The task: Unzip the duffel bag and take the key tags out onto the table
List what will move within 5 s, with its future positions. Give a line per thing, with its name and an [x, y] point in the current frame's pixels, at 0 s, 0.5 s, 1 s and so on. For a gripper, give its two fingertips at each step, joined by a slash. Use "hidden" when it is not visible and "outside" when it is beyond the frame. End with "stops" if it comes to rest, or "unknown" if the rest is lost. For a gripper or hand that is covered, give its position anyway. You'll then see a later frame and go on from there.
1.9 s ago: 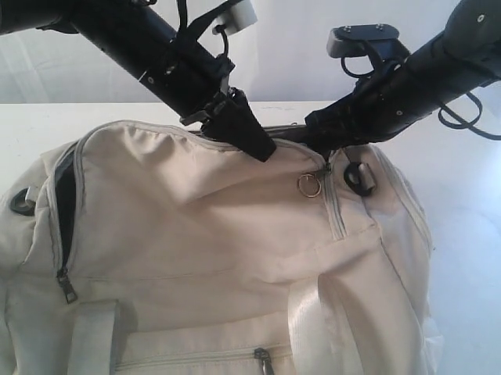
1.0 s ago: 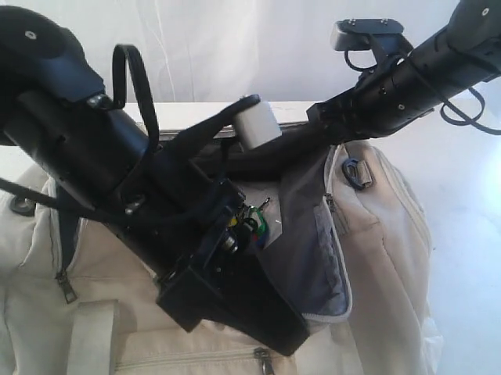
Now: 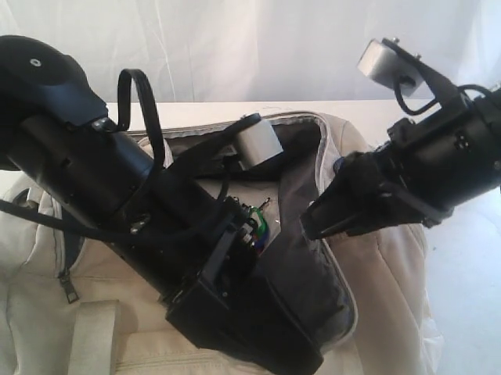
robot's left gripper: [297, 347]/outside [247, 278]/[266, 312] [176, 99]/[208, 112] [155, 214]/[173, 229] [63, 360]/[74, 373] outside outside outside [93, 334]/[102, 350] [93, 334]/[101, 351] [95, 329]/[103, 346]
robot's right gripper: [304, 225]/[341, 223] [313, 244]/[341, 237] [311, 226]/[340, 220] [308, 175]/[338, 171] [299, 180]/[325, 176] [230, 216]/[253, 209] [317, 310]/[342, 297] [263, 187]/[290, 178] [203, 221]/[231, 196] [222, 256]/[250, 214] [228, 222]/[234, 214]

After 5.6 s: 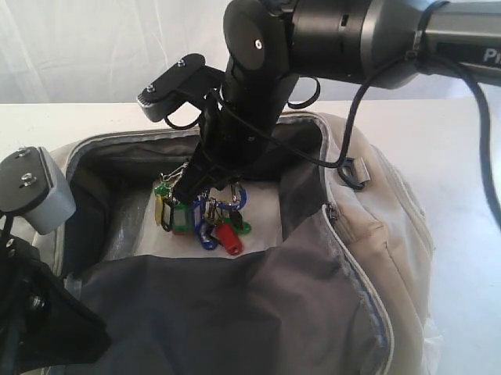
bunch of colourful key tags: [202, 209] [270, 95] [396, 45] [442, 128] [429, 201] [421, 222] stops
robot's left gripper: [95, 329]/[103, 346] [95, 328]/[103, 345] [95, 328]/[103, 345] [95, 328]/[103, 345] [95, 328]/[104, 345] [95, 328]/[103, 345] [93, 315]/[102, 331] outside outside stops
robot's right gripper: [216, 183]/[220, 178] [275, 55]/[282, 49] outside [468, 119]/[476, 116] [438, 190]/[445, 188] [401, 205]/[422, 203] [451, 158]/[455, 157] outside outside stops

